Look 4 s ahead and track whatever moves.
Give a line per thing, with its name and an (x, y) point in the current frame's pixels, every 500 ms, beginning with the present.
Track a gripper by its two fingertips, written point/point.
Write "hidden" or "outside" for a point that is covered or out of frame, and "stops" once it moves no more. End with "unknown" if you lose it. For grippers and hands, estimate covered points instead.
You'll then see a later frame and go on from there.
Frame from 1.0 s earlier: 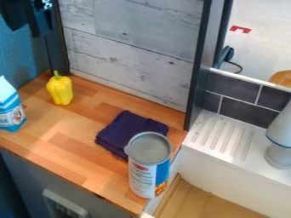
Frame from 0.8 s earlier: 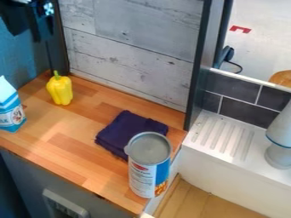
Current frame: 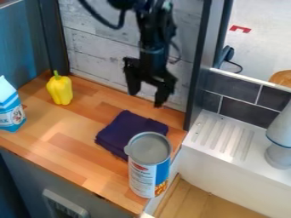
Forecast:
folded purple cloth: (131, 136) (131, 136) (131, 136) (130, 136) (126, 135) (113, 131) (86, 129) (74, 129) (62, 130)
black robot gripper: (133, 95)/(157, 107) (130, 107)/(155, 119) (143, 122)/(165, 134) (141, 125)/(164, 135) (135, 125)/(160, 133) (120, 121)/(144, 126) (93, 114)/(117, 116) (79, 104)/(105, 104) (66, 94)/(92, 93)

